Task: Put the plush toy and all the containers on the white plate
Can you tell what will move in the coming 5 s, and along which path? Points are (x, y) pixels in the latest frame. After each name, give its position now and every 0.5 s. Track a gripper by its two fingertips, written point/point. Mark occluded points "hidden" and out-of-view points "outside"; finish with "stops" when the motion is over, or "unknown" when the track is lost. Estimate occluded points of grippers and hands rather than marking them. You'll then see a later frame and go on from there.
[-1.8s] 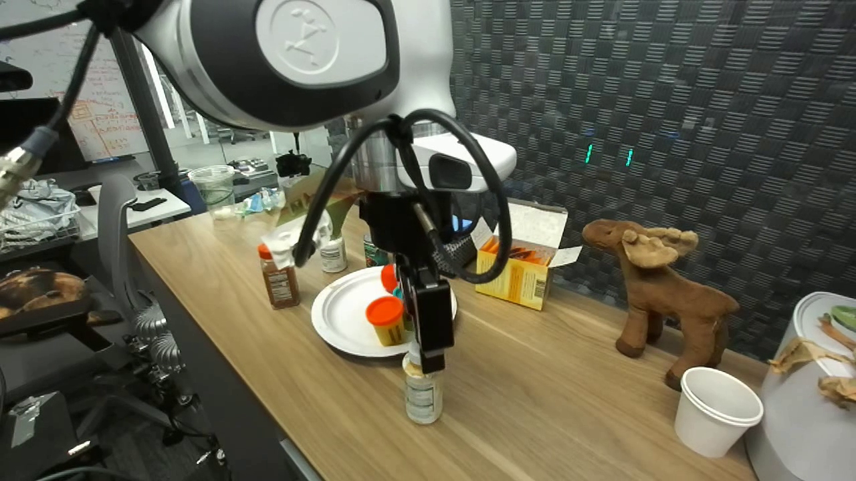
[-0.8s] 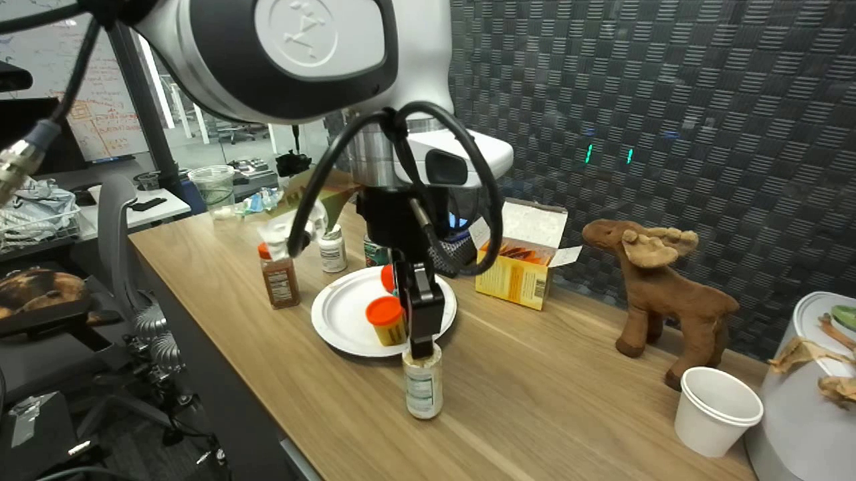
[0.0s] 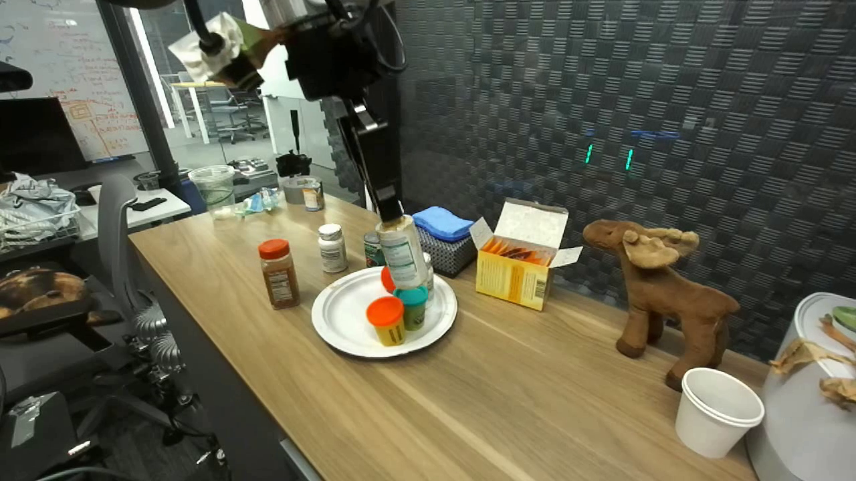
cream pill bottle with white cap: (403, 250) (362, 234) (361, 262) (365, 283) (378, 281) (388, 279) stops
gripper: (395, 218)/(388, 212) (359, 203)/(351, 197) (356, 248)/(347, 241) (370, 262)/(361, 255) (382, 259)/(372, 252) (392, 264)/(380, 255) (385, 236)/(357, 218) (337, 215)/(314, 196) (303, 244)/(288, 221) (290, 260)/(280, 235) (285, 266)/(278, 244)

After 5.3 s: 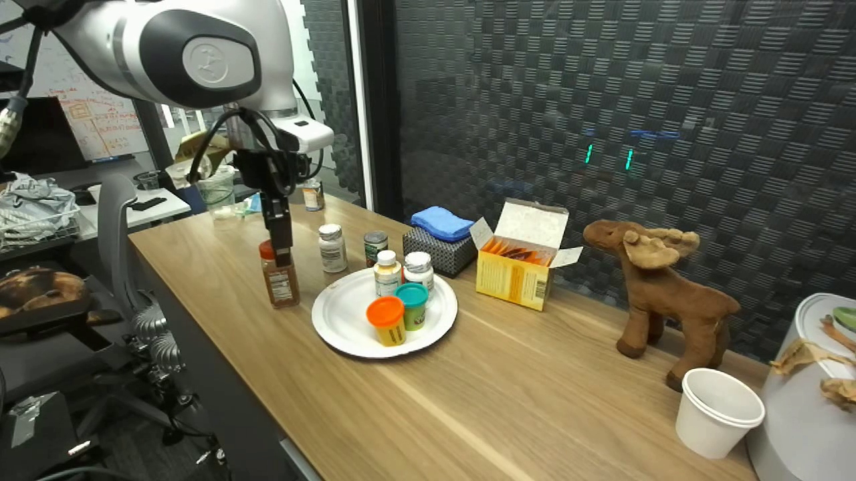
spice jar with red lid: (278, 273) (305, 265) (332, 262) (350, 280) (366, 293) stops
gripper: (285, 265)/(280, 251) (300, 243)/(298, 229) (333, 255)/(332, 240) (356, 281)/(355, 265) (368, 283)/(367, 267) (373, 274)/(370, 246) (357, 223)/(350, 201) (323, 218)/(312, 201) (333, 227)/(319, 216) (349, 231)/(333, 221) (352, 241)/(340, 233)

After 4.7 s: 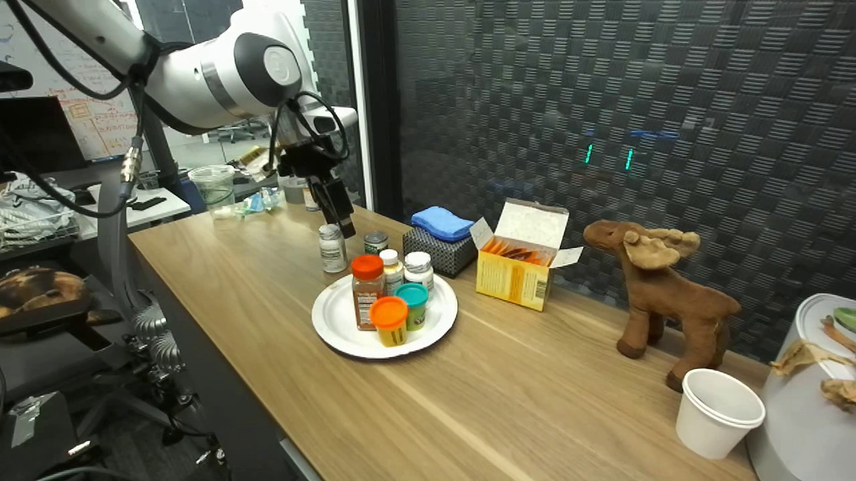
white pill bottle with grey label: (332, 249) (335, 255) (334, 256) (333, 257) (332, 258) (332, 258) (333, 258) (334, 251) (337, 246) (355, 265) (364, 274)
gripper: (350, 235)/(335, 224) (352, 241)/(343, 235) (349, 239)/(349, 239) (359, 234)/(351, 227) (344, 236)/(334, 220) (333, 242)/(327, 227) (335, 244)/(332, 235) (337, 236)/(334, 227) (336, 233)/(333, 223) (356, 251)/(355, 238) (366, 261)/(365, 248)

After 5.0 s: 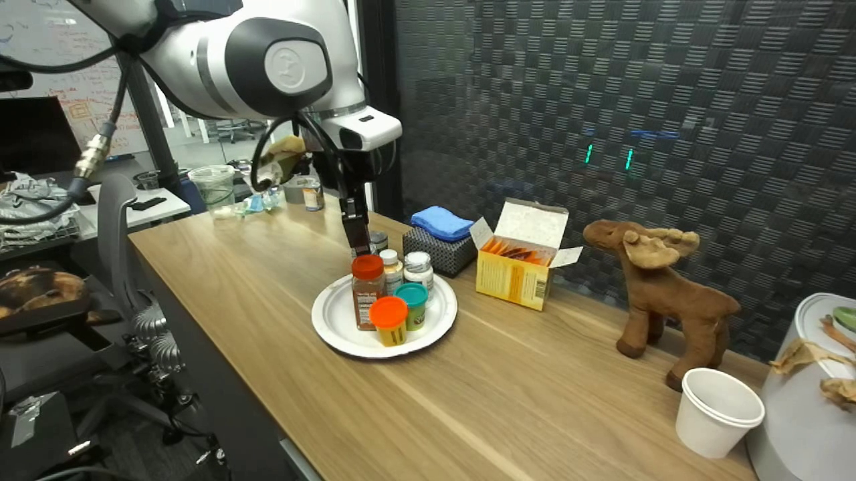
small dark green jar: (376, 250) (376, 250) (376, 250) (376, 250) (376, 250) (376, 250) (376, 250) (376, 250) (377, 248) (371, 238) (353, 226)
gripper: (366, 261)/(365, 248) (364, 258)/(361, 238) (378, 224)/(364, 207) (380, 241)/(357, 226) (384, 248)/(359, 234) (377, 252)/(365, 245) (380, 252)/(363, 243) (386, 249)/(358, 236) (384, 249)/(370, 243) (386, 237)/(375, 230) (356, 223)/(347, 215)

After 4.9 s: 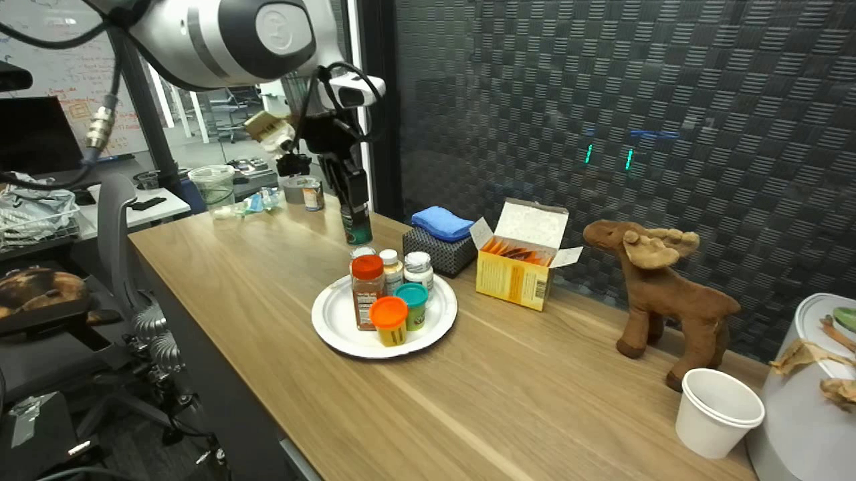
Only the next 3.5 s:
small dark green jar: (357, 224) (325, 234) (312, 248) (328, 268) (343, 288) (352, 297) stops
gripper: (363, 222)/(353, 215) (313, 231)/(306, 222) (311, 245)/(307, 233) (335, 278)/(332, 265) (350, 294)/(348, 281) (357, 298)/(353, 274) (356, 264)/(354, 233) unknown

